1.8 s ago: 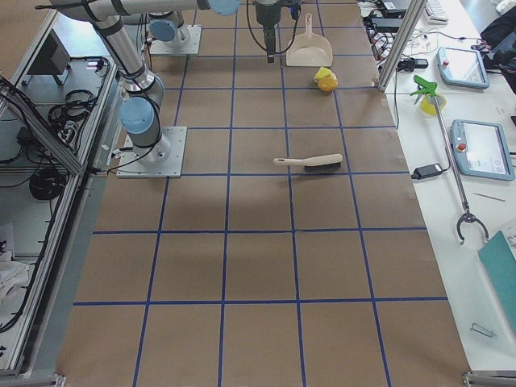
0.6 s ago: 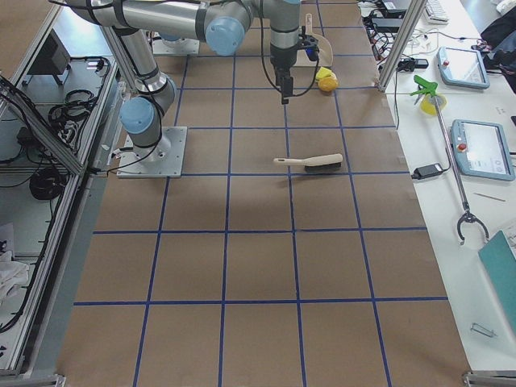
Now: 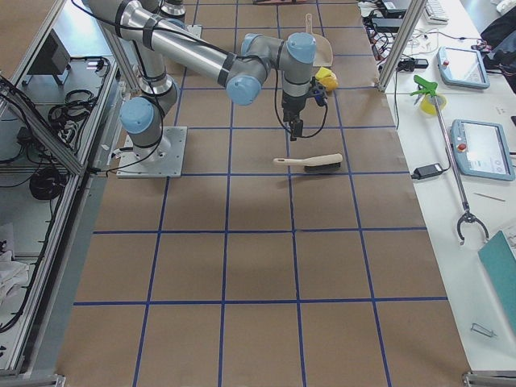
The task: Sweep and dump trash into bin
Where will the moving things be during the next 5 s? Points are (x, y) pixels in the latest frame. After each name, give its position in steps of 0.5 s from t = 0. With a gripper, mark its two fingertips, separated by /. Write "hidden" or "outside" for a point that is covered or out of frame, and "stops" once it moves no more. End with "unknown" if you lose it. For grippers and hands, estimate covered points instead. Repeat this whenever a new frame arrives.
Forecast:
beige hand brush with black bristles: (313, 163) (313, 163) (313, 163) (314, 162) (315, 162) (317, 154) (325, 132) (319, 110) (318, 100) (318, 91) (316, 82)
robot's left gripper: outside/(295, 5) (315, 11)/(301, 15) (318, 20)/(303, 22) (317, 24)/(302, 26) (315, 26)/(302, 28) (311, 29)/(306, 30) stops
robot's right gripper: (286, 122)/(293, 140) (291, 141)/(299, 159) (291, 154)/(298, 172) (289, 159)/(294, 175) (290, 165)/(292, 171) (296, 159)/(298, 164) (303, 132)/(304, 136) (297, 108)/(298, 113) (298, 95)/(298, 99) (299, 88)/(299, 92) (298, 80)/(298, 84)

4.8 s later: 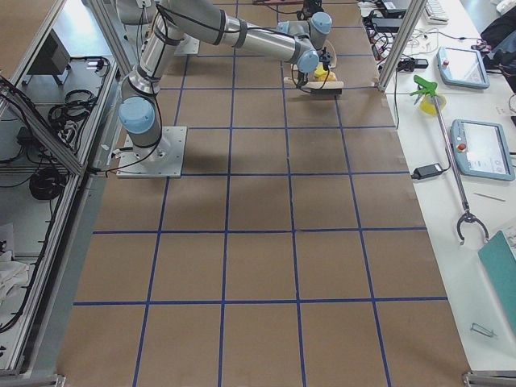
beige hand brush with black bristles: (318, 86) (313, 75) (309, 63) (309, 57) (311, 56) (314, 67) (319, 102) (323, 137) (320, 151) (317, 157) (316, 160)
beige dustpan: (314, 49) (314, 50) (314, 50) (314, 51) (315, 50) (317, 44) (319, 24) (322, 4) hidden hidden hidden
yellow sponge piece: (320, 71) (314, 63) (307, 55) (305, 51) (306, 50) (307, 49) hidden hidden hidden hidden hidden
orange potato-shaped lump: (327, 79) (324, 69) (321, 59) (320, 53) (320, 52) (321, 52) hidden hidden hidden hidden hidden
robot's left gripper: (311, 31)/(305, 32) (311, 31)/(305, 32) (311, 31)/(305, 31) (311, 31)/(305, 31) (311, 31)/(306, 32) (312, 31)/(306, 31) (310, 18)/(305, 19) outside outside outside outside
robot's right gripper: (298, 84)/(298, 88) (295, 71)/(295, 75) (290, 58)/(289, 62) (286, 48)/(285, 52) (289, 46)/(288, 50) (296, 59)/(296, 63) (304, 90)/(304, 95) (302, 135)/(302, 140) (296, 152)/(296, 157) (294, 156)/(295, 161) (293, 159)/(294, 164)

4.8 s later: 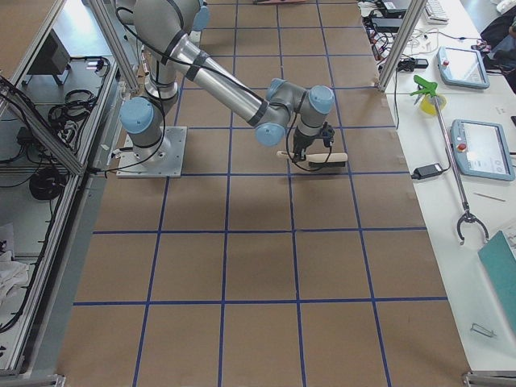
robot's left gripper: outside outside outside outside outside outside outside outside outside outside (313, 8)/(307, 7)
robot's right gripper: (294, 157)/(294, 162) (292, 161)/(293, 166) (292, 162)/(292, 167) (295, 152)/(296, 170) (292, 129)/(293, 148) (284, 94)/(286, 113) (277, 75)/(282, 92) (273, 74)/(278, 92) (270, 67)/(277, 83) (267, 59)/(275, 74) (265, 56)/(274, 71)

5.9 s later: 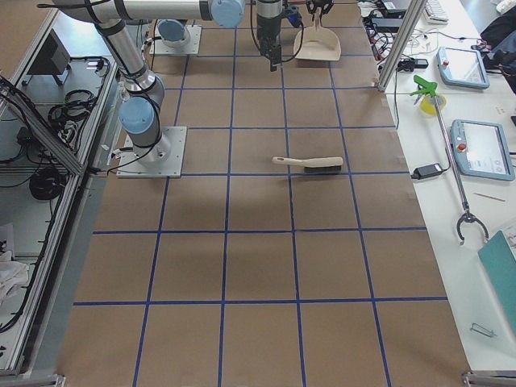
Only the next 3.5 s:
robot's left gripper: (319, 24)/(313, 23) (317, 28)/(311, 28) (318, 27)/(309, 27) (319, 14)/(306, 14) outside outside outside outside

